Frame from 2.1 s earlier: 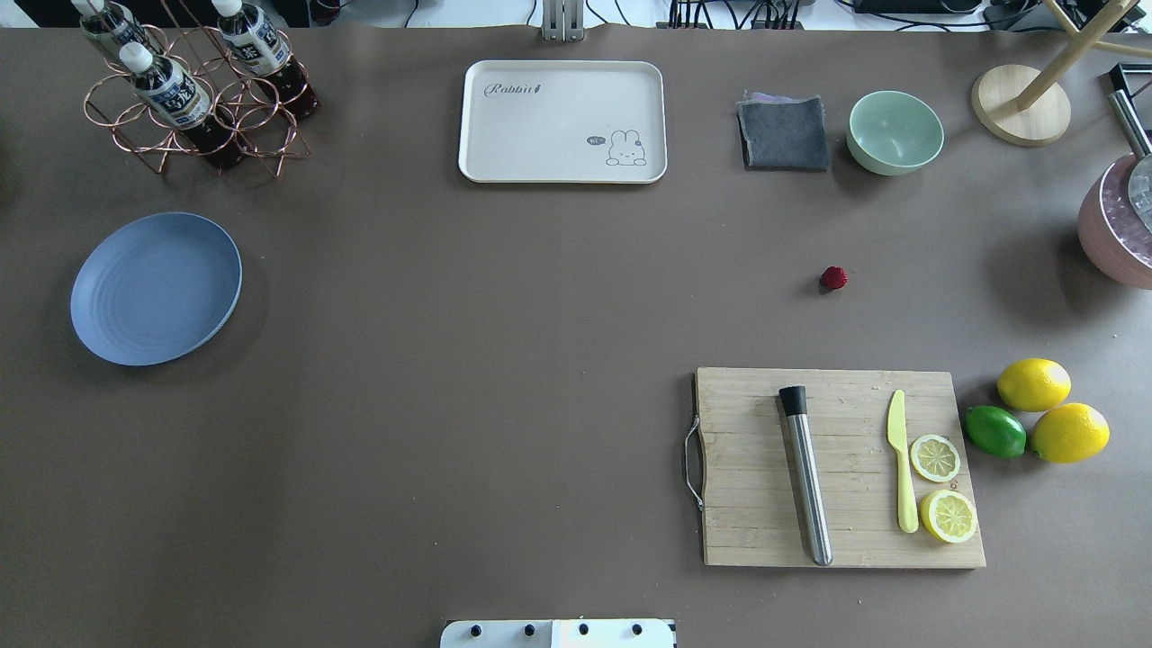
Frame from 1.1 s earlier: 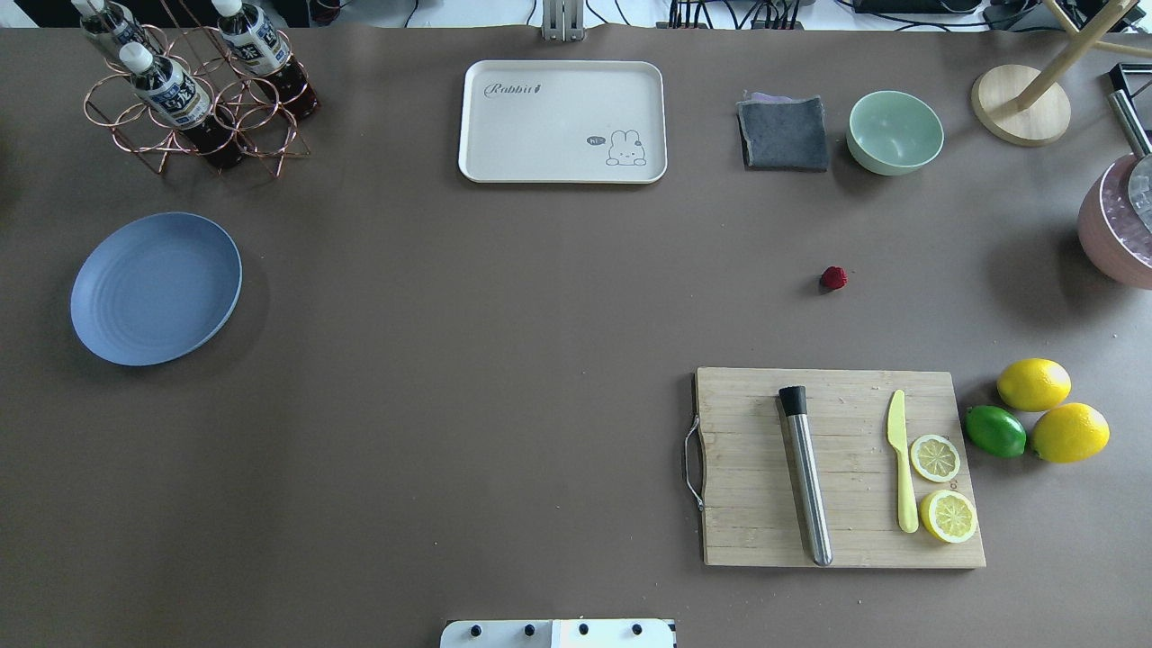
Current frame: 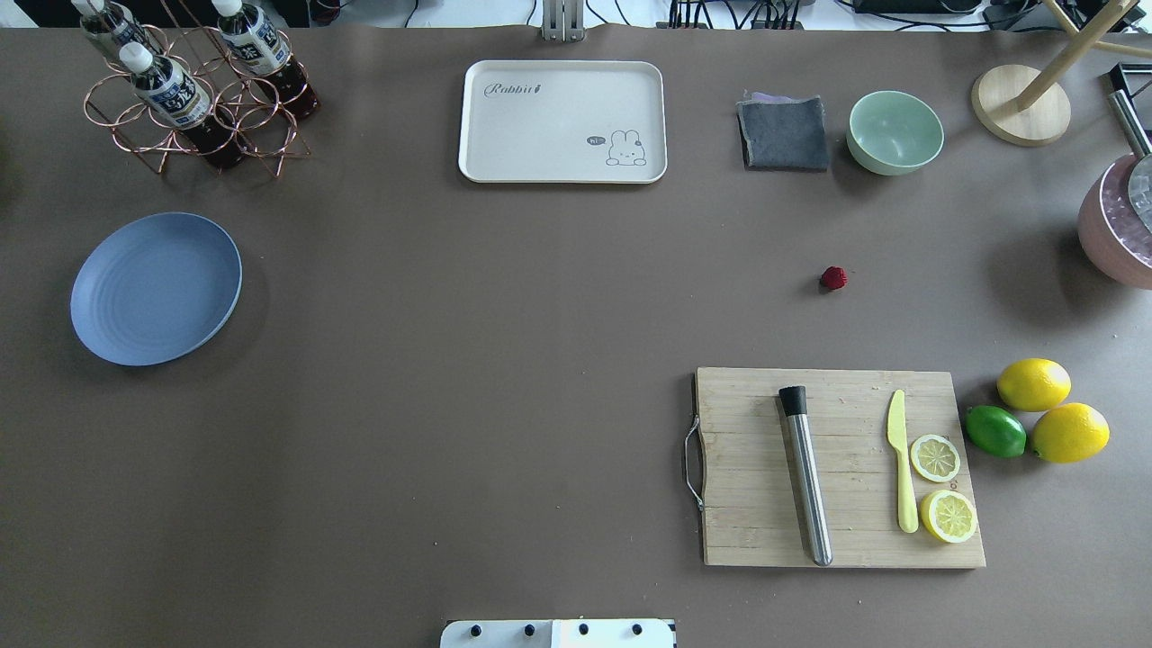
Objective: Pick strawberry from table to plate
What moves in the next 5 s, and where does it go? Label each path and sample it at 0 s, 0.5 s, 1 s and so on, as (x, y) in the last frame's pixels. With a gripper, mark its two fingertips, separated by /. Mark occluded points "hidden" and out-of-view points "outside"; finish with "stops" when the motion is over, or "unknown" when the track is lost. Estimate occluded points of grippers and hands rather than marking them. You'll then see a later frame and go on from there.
blue plate: (157, 288) (157, 288) (157, 288) (157, 288) (157, 288) (157, 288) (163, 286) (179, 279) (238, 257) (352, 228) (511, 274)
robot's left gripper: outside outside outside outside (17, 239)/(73, 248) (58, 257)/(108, 265) (76, 264)/(116, 269) (103, 269)/(105, 269) (124, 251)/(126, 251) (272, 234)/(273, 233) (430, 280)/(432, 280)

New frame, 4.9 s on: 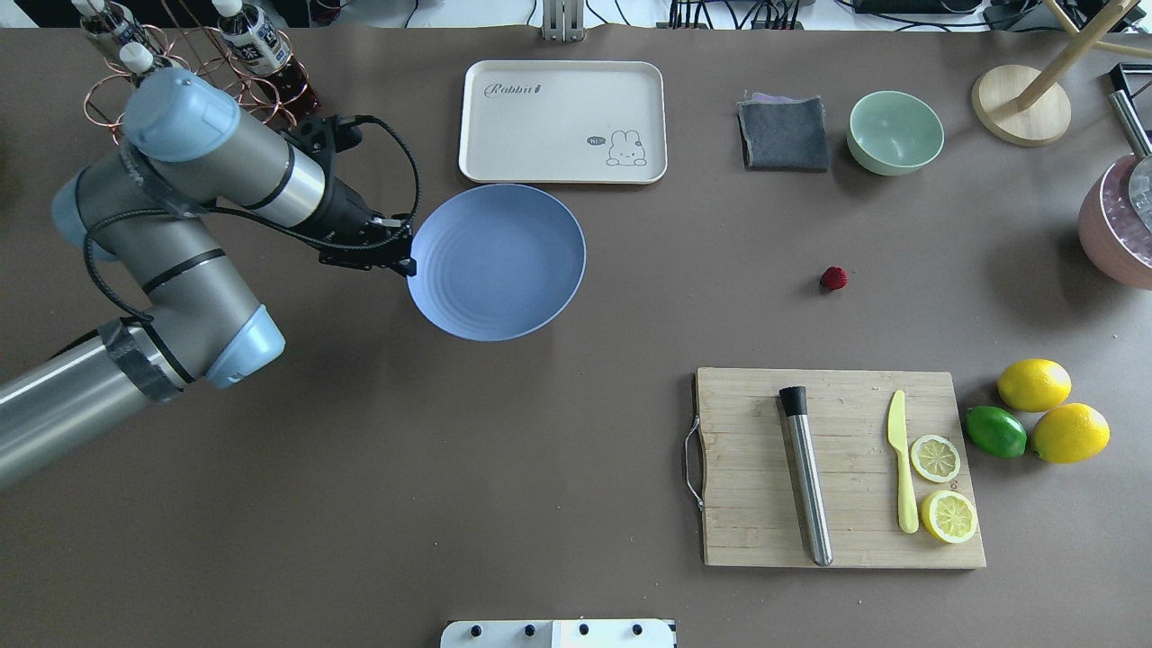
blue plate: (497, 263) (560, 310) (568, 328) stops
red strawberry: (833, 279) (833, 279) (833, 279) (833, 279) (833, 279) (833, 279) (833, 279) (827, 274) (796, 273) (668, 290) (590, 325)
robot's left gripper: (401, 267)/(403, 267) (477, 314)/(479, 314) (483, 329)/(486, 329) (464, 321)/(490, 317) (360, 303)/(421, 291) (221, 303)/(285, 297) (182, 300)/(246, 297) (180, 301)/(244, 298) (175, 302)/(240, 299) (102, 331)/(166, 329) (11, 326)/(75, 330)
robot's right gripper: outside outside outside outside (1040, 242)/(1104, 234) (870, 255)/(935, 246) (808, 276)/(864, 268) (812, 279)/(844, 274) (793, 264)/(814, 262) (655, 287)/(678, 289) (555, 330)/(578, 333)

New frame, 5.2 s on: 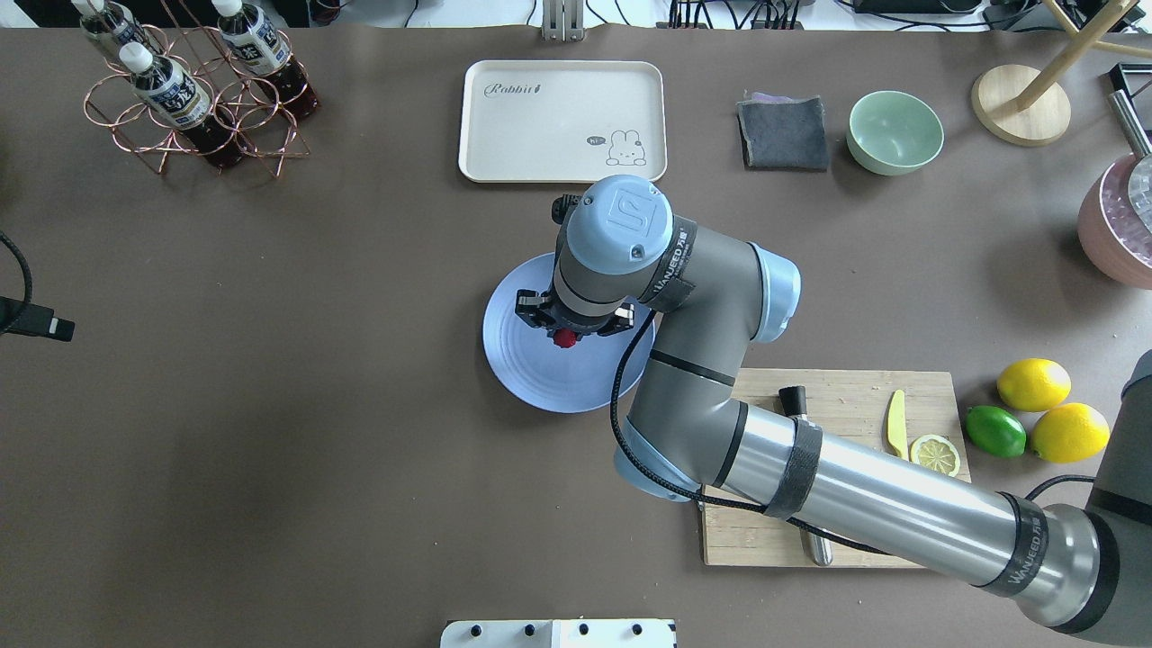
robot's left gripper: (3, 326)/(67, 331) outside/(57, 328) outside/(58, 328) outside/(45, 321) outside outside outside outside stops
robot's right gripper: (552, 332)/(575, 335) (554, 343)/(577, 345) (557, 338)/(581, 340) (562, 300)/(630, 308) (776, 234)/(850, 230) (1047, 202)/(1117, 185) outside outside outside stops

